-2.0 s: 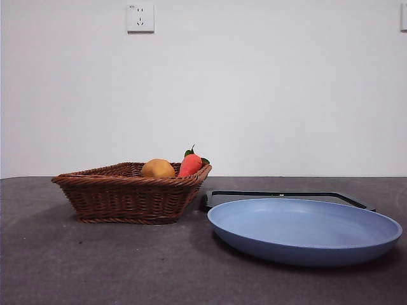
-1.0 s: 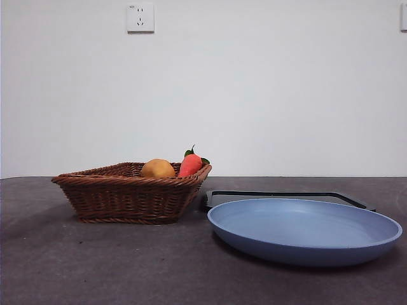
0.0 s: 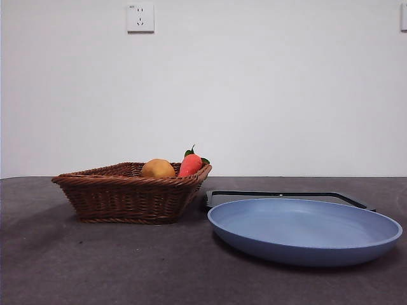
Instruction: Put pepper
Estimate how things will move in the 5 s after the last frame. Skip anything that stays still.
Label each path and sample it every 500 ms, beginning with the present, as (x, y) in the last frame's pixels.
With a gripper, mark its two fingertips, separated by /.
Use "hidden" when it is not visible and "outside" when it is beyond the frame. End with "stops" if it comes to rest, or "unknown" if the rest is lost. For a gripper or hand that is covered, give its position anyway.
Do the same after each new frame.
blue plate: (305, 231) (305, 231) (305, 231) (308, 204) (319, 107) (322, 85) (322, 84) (322, 83) (318, 114) (290, 144) (285, 147)
green pepper: hidden hidden hidden hidden hidden hidden hidden (137, 172) (139, 117) (233, 65) (271, 121)
left gripper: outside outside outside outside (86, 107)/(125, 95) (124, 163)/(160, 162) (124, 188)/(157, 187) (126, 183)/(151, 185) (128, 120)/(153, 125) (219, 70)/(253, 71) (256, 126)/(289, 132)
right gripper: outside (368, 170)/(405, 182) (360, 223)/(391, 228) (372, 195)/(379, 199) (389, 97)/(395, 103) (397, 77)/(403, 83) (397, 76)/(403, 82) (397, 75)/(402, 82) (387, 104)/(392, 110) (354, 142)/(358, 146) (350, 149)/(354, 153)

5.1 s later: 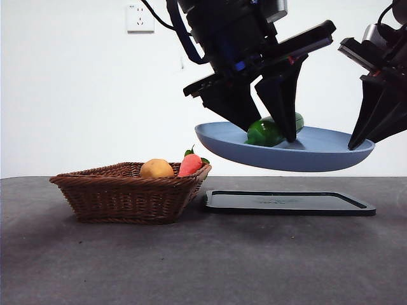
blue plate: (285, 147) (289, 153) (287, 159) (279, 171) (281, 192) stops
green pepper: (274, 130) (282, 146) (281, 153) (274, 167) (277, 189) stops
left gripper: (259, 135)/(292, 142) (252, 110)/(287, 106) (240, 53)/(273, 37) outside outside outside outside outside outside outside outside
right gripper: (350, 149)/(354, 153) (355, 152)/(359, 156) (349, 155)/(353, 158) (331, 169)/(335, 172) (330, 182)/(340, 187) (339, 104)/(360, 112) (358, 0)/(382, 6) outside outside outside outside

